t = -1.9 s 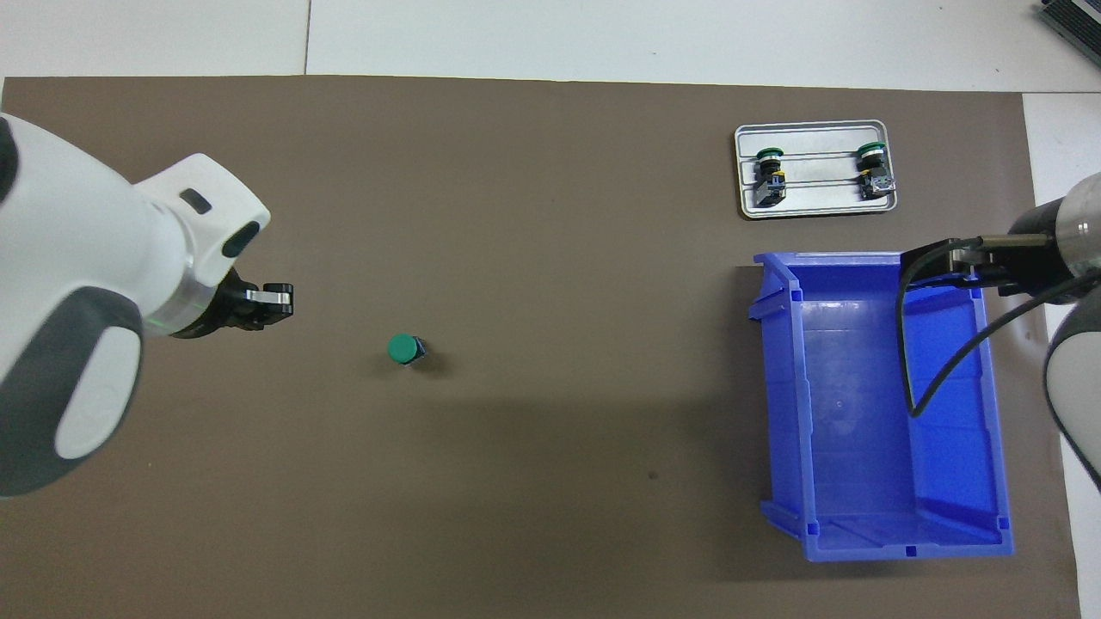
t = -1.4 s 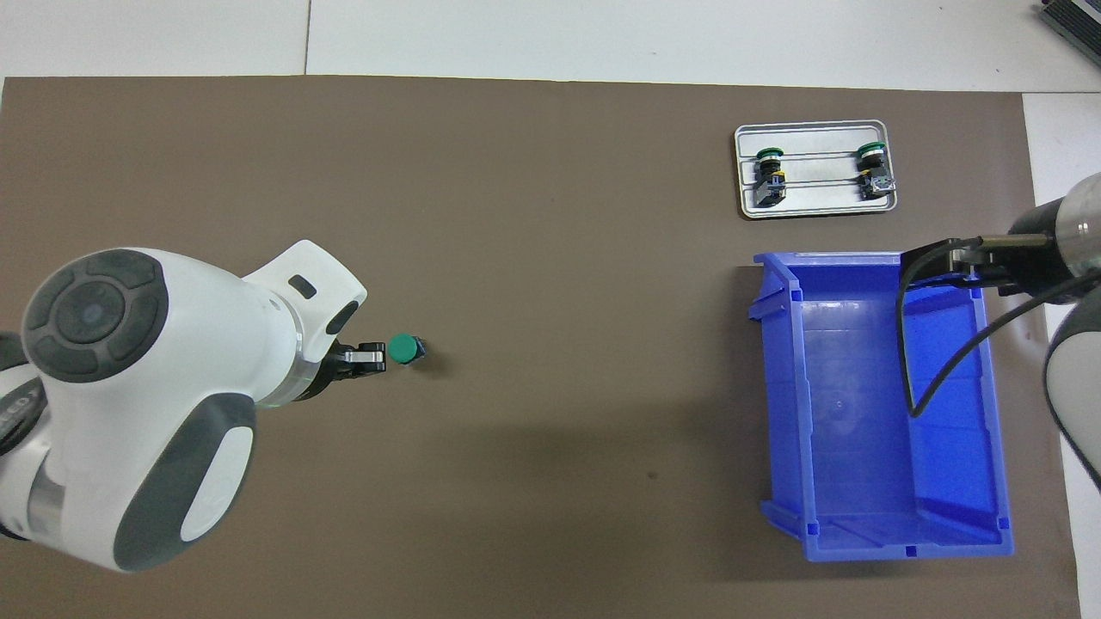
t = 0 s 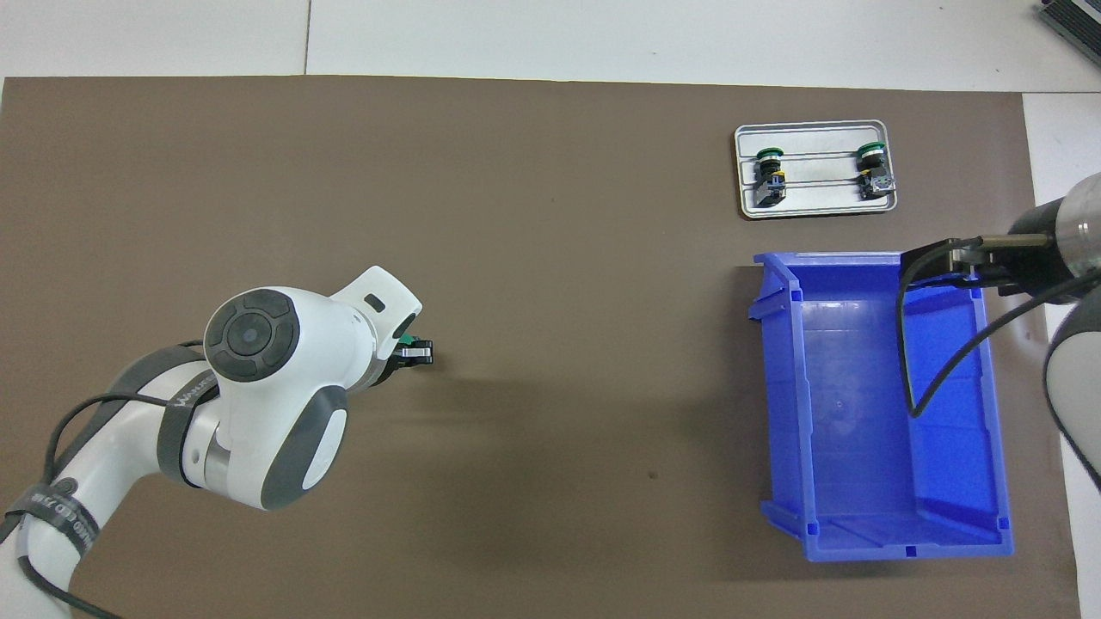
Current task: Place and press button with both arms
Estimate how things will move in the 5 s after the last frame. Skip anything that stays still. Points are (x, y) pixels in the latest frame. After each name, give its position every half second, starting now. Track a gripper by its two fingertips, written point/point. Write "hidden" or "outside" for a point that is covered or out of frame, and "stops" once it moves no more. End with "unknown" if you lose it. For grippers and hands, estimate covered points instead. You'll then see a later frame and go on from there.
robot's left gripper: (404, 357)/(404, 357) (407, 362)/(406, 362) (405, 361)/(405, 361) (329, 317)/(328, 317) (165, 308)/(164, 308) (159, 292)/(104, 293) (164, 289)/(73, 288) (166, 275)/(74, 274) (164, 272)/(74, 273) stops
robot's right gripper: (1001, 284)/(906, 280) (1001, 284)/(906, 280) (1001, 284)/(906, 280) (999, 284)/(905, 281) (931, 286)/(839, 283) (758, 303)/(674, 297) (597, 321)/(529, 306) (491, 344)/(430, 324) (442, 344)/(385, 323) (437, 358)/(382, 342) (431, 352)/(384, 339)

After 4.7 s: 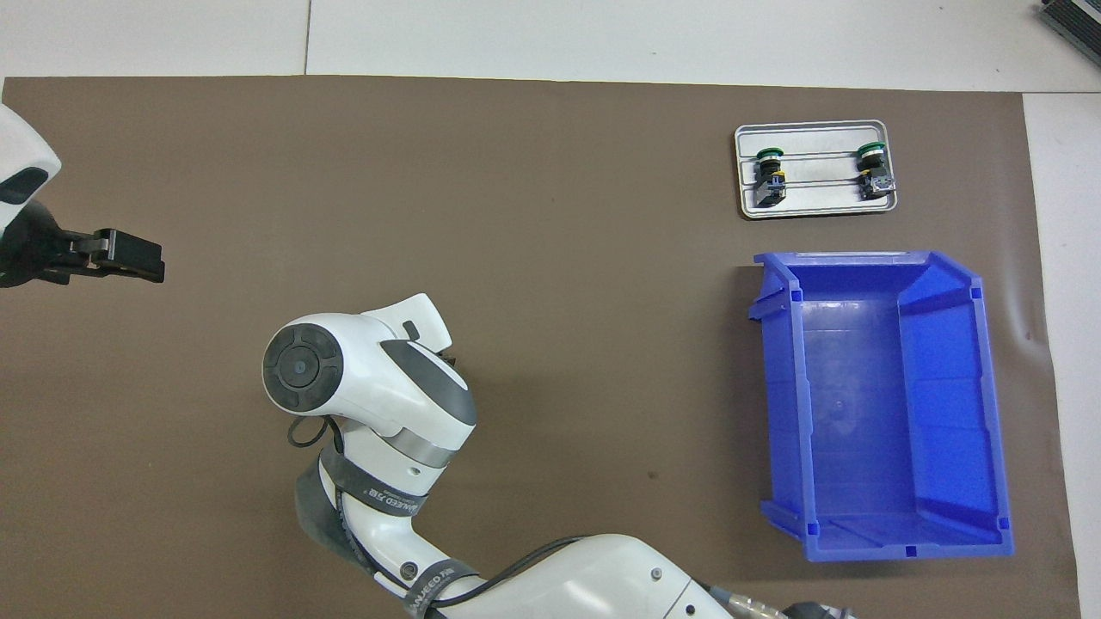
green push button: hidden hidden hidden hidden hidden (771, 299) (851, 304) (864, 316) (849, 319) stops
robot's right gripper: (438, 357)/(386, 342) (427, 350)/(391, 340) (422, 341)/(398, 333) (485, 297)/(462, 283) (658, 299)/(637, 278) (804, 309)/(784, 284) (875, 305)/(853, 285) (884, 316)/(862, 299) (864, 322)/(844, 305) (875, 328)/(837, 295) (919, 327)/(856, 295)

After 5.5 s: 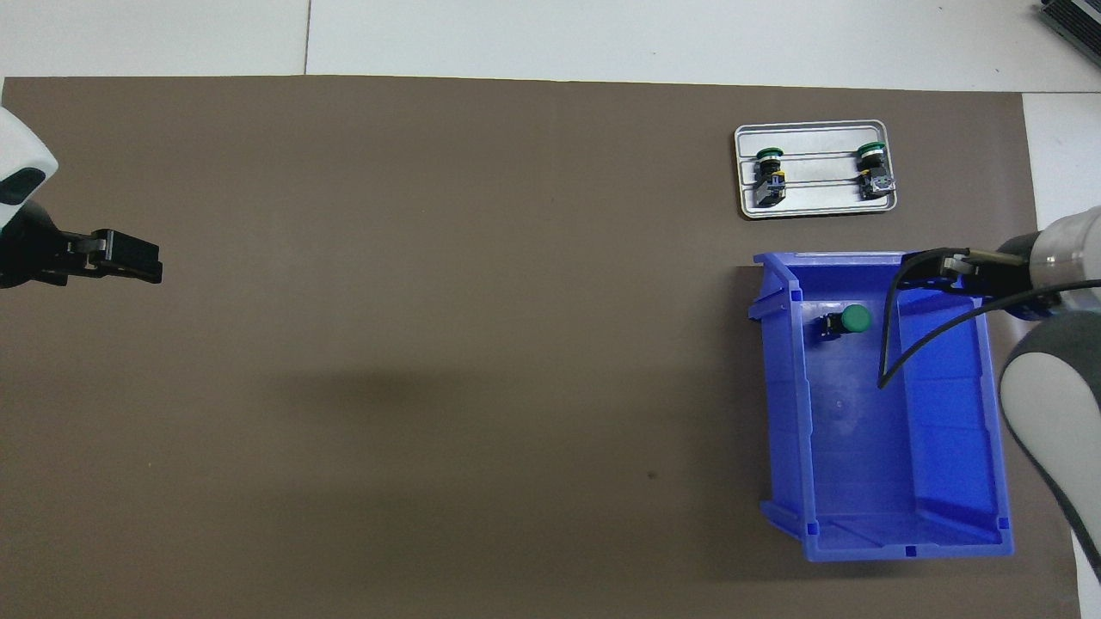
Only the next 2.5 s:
robot's right gripper: (981, 300)/(901, 281) (1056, 253)/(962, 233) (1072, 279)/(976, 264) (1072, 300)/(976, 290) (1063, 299)/(967, 290) (1055, 297)/(957, 291)

